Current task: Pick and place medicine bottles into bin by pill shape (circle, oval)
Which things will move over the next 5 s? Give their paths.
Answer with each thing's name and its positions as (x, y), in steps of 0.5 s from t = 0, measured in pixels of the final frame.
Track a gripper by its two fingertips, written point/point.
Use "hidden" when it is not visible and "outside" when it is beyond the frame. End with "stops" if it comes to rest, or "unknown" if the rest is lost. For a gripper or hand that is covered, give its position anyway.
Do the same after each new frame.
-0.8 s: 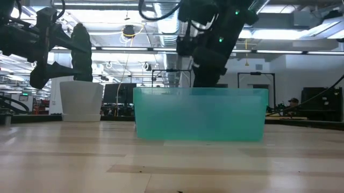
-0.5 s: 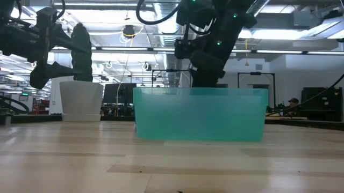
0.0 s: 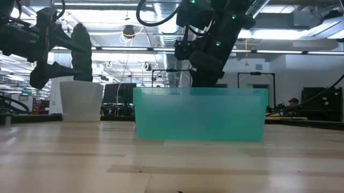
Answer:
robot's left gripper: (82, 72)/(88, 52) (82, 72)/(88, 52) (85, 67)/(89, 46) (86, 33)/(85, 10) (80, 27)/(77, 4) (77, 41)/(77, 22) (79, 26)/(75, 4) (81, 47)/(75, 28) (88, 45)/(80, 28) (90, 51)/(88, 37) (90, 51)/(88, 37)
robot's right gripper: (189, 107)/(191, 106) (189, 106)/(191, 106) (198, 38)/(200, 44) (253, 12)/(254, 20) (267, 47)/(267, 54) (271, 61)/(270, 68) (275, 44)/(270, 49) (271, 50)/(268, 54) stops

